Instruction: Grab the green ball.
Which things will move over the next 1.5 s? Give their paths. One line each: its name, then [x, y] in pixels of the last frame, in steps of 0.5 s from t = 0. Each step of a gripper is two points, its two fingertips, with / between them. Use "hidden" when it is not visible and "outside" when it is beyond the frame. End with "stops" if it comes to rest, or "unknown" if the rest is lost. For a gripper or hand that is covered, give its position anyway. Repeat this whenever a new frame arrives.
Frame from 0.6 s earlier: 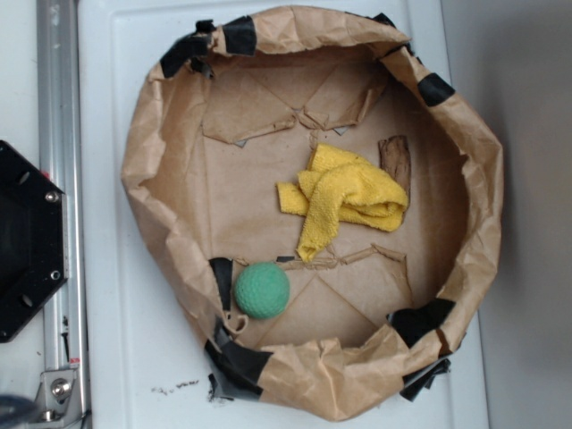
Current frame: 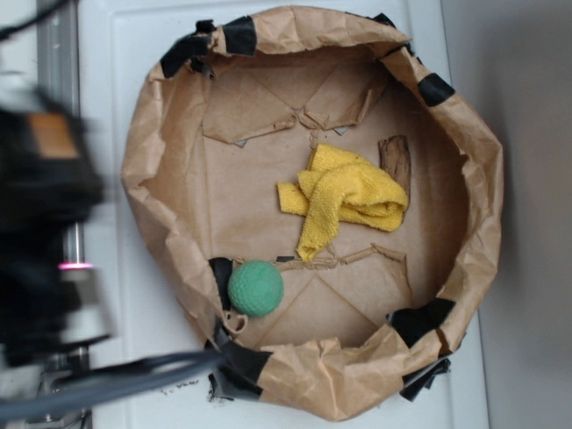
green ball: [256, 289] [256, 289] [248, 289] [240, 304]
robot gripper: [89, 183]/[89, 273] [244, 231]/[287, 304] [244, 265]/[279, 315] [226, 285]/[255, 333]

